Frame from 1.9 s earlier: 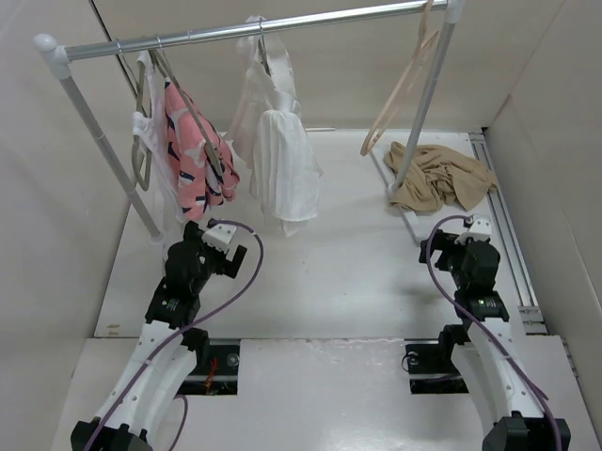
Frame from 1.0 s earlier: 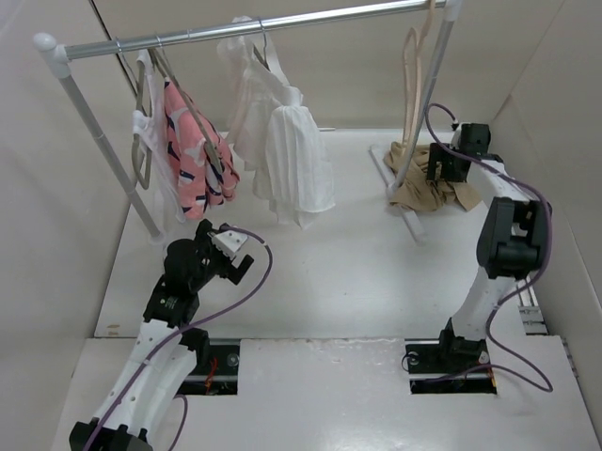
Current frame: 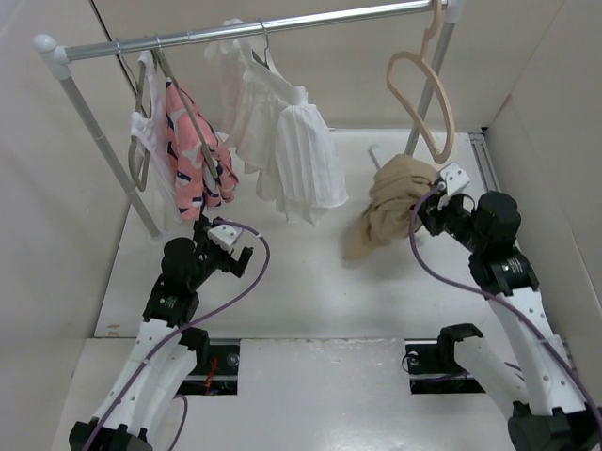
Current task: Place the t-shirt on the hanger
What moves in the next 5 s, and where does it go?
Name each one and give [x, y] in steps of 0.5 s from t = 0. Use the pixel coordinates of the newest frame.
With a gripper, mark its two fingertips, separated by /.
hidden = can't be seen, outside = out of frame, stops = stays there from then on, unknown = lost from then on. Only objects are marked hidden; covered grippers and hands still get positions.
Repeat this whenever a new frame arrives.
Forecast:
tan t-shirt: [392, 205] [332, 263] [317, 279] [321, 278] [322, 278] [317, 280] [312, 252] [319, 256] [328, 277] [337, 280] [337, 280]
beige plastic hanger: [423, 94] [411, 82] [407, 84] [414, 81] [412, 86] [413, 82] [420, 84] [421, 78] [416, 76] [429, 79] [427, 82]
robot's left gripper: [223, 226]/[251, 246] [230, 228]/[255, 251] [262, 245]/[269, 277] [289, 283]/[289, 284] [281, 272]/[281, 272] [275, 279]/[275, 279] [257, 248]/[257, 248] [246, 237]/[252, 257] [251, 267]/[254, 293] [271, 252]/[277, 274] [280, 267]/[280, 267]
robot's right gripper: [411, 201]/[414, 199] [350, 258]/[364, 234] [351, 260]/[365, 241] [364, 275]/[364, 275] [379, 256]/[402, 245] [330, 245]/[345, 230] [343, 233]/[343, 233] [374, 235]/[374, 235] [380, 276]/[401, 264] [360, 267]/[384, 250] [354, 275]/[354, 275]

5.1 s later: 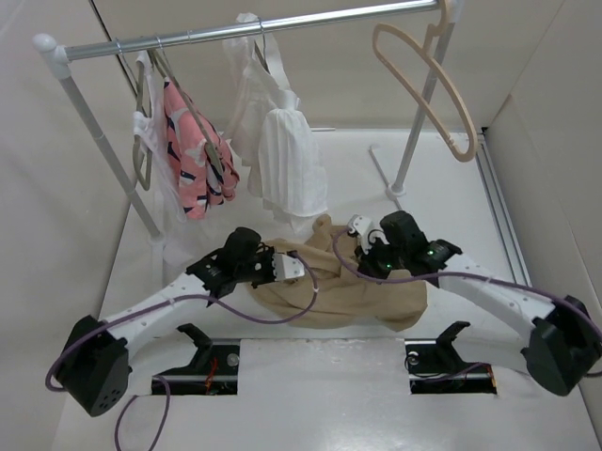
beige plastic hanger: [426, 83] [418, 81] [414, 82] [414, 81] [412, 82] [414, 81] [413, 81] [418, 83] [412, 79] [397, 79] [390, 79]
robot's left gripper: [279, 268]/[279, 268] [293, 259]/[296, 280] [293, 259]/[297, 278] [292, 272]/[292, 272] [293, 262]/[293, 262] stops
robot's right gripper: [357, 272]/[357, 272] [352, 283]/[352, 283] [353, 278]/[353, 278] [363, 275]/[363, 274] [365, 255]/[392, 231] [407, 113]/[455, 104] [405, 86]/[449, 86] [414, 101]/[433, 100] [395, 94]/[413, 87] [386, 104]/[400, 94] [384, 114]/[397, 101]

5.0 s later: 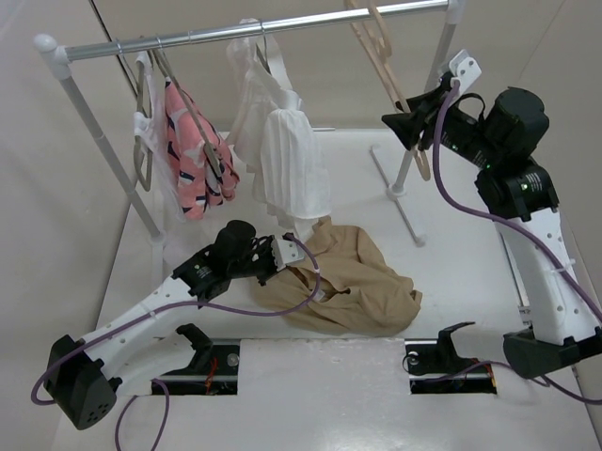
beige plastic hanger: [389, 79] [403, 208] [390, 291] [386, 293] [376, 282] [365, 281] [346, 274] [336, 273] stops
robot's left gripper: [291, 264]/[291, 264] [289, 268]/[289, 268] [288, 259]/[288, 259] [291, 255]/[291, 255] [296, 250]/[296, 250] [301, 249]/[301, 249] [312, 253]/[312, 253] [309, 245]/[309, 263] [282, 234]/[280, 265] [285, 232]/[284, 266] [288, 253]/[286, 263]
robot's right gripper: [384, 114]/[397, 102] [402, 231]/[412, 219] [404, 312]/[406, 299] [401, 319]/[402, 305] [388, 303]/[389, 291] [382, 306]/[380, 293] [364, 302]/[362, 288] [355, 299]/[353, 283] [352, 300]/[349, 284] stops

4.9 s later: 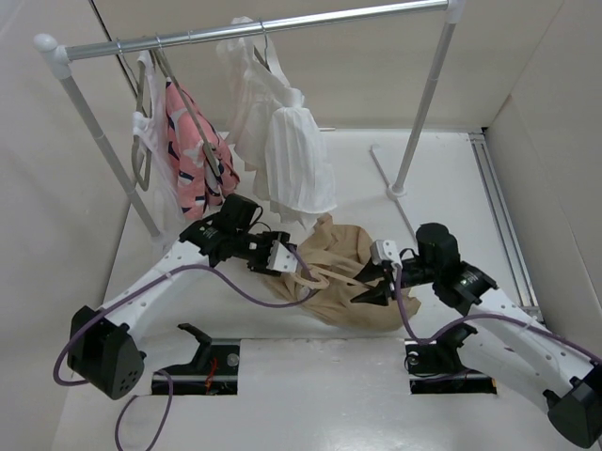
tan t-shirt: [340, 277] [339, 277] [333, 276] [331, 275] [327, 274] [322, 273] [318, 273] [326, 275] [331, 274] [332, 276] [338, 287]
beige plastic hanger: [336, 276] [330, 261] [325, 262] [319, 253] [315, 239] [316, 228] [316, 232] [318, 241] [319, 255] [315, 262] [315, 282]
robot's left gripper: [288, 253]/[285, 266] [287, 249]/[286, 258] [282, 252]/[284, 261] [280, 249]/[283, 258] [276, 239]/[282, 246] [278, 231]/[284, 237] [278, 235]/[284, 241] [273, 238]/[278, 245] [272, 244]/[275, 252] [273, 257]/[275, 266] [278, 267]/[279, 277]
robot's right gripper: [349, 300]/[347, 284] [353, 273]/[358, 249] [395, 233]/[427, 212] [394, 248]/[424, 237] [383, 250]/[410, 245] [328, 282]/[355, 269] [339, 266]/[340, 266] [393, 264]/[393, 264] [407, 266]/[407, 266] [361, 257]/[361, 257] [358, 264]/[369, 231]

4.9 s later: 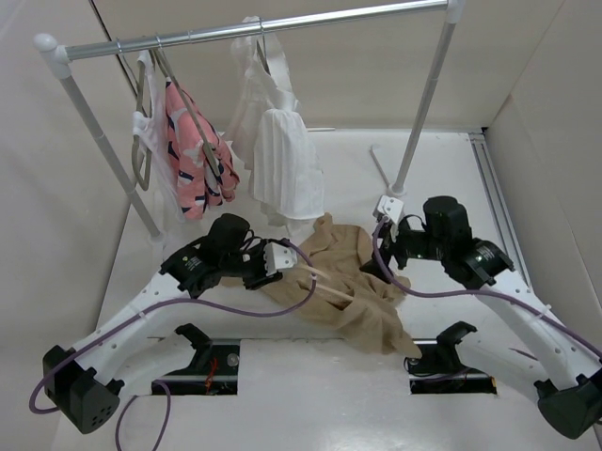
tan t-shirt: [339, 287] [337, 287] [335, 284] [347, 284] [369, 290] [398, 279] [417, 202] [403, 134] [380, 118] [377, 124] [377, 128]
beige plastic hanger: [315, 282] [316, 284] [315, 273] [342, 265] [372, 262] [416, 247] [430, 135] [419, 70] [390, 59] [388, 63] [385, 67]
robot's left gripper: [278, 267]/[279, 276] [280, 268]/[282, 278] [282, 267]/[284, 276] [279, 248]/[280, 253] [266, 221]/[274, 257] [259, 221]/[271, 258] [254, 228]/[269, 264] [249, 233]/[267, 267] stops
robot's right gripper: [359, 266]/[371, 235] [333, 291]/[334, 258] [333, 279]/[333, 278] [360, 268]/[360, 267] [389, 265]/[389, 263] [432, 275]/[434, 274] [443, 147]/[445, 146] [422, 70]/[425, 69] [393, 60]/[395, 59] [373, 85]/[408, 71] [429, 138]/[476, 122]

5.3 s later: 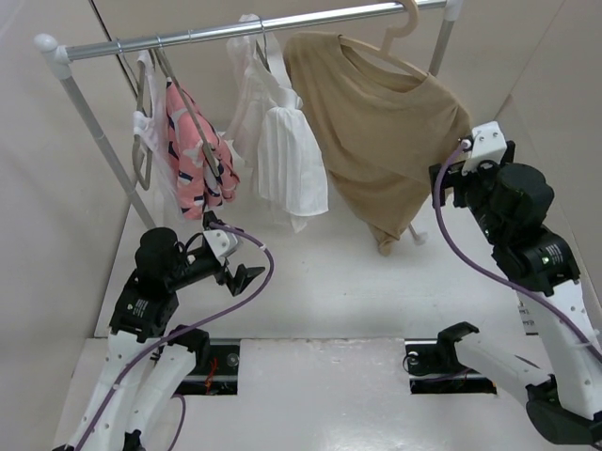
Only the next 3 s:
tan t-shirt: [378, 130] [376, 127] [377, 136] [381, 147] stops
robot's left gripper: [245, 232]/[265, 265] [243, 234]/[263, 268] [244, 236]/[263, 270] [244, 236]/[263, 271] [238, 232]/[261, 263] [211, 230]/[242, 250] [207, 232]/[238, 251]
robot's right gripper: [434, 171]/[479, 158] [460, 153]/[460, 153] [440, 183]/[440, 183] [409, 215]/[416, 208] [426, 233]/[463, 222] [416, 264]/[447, 269] [418, 271]/[447, 278]

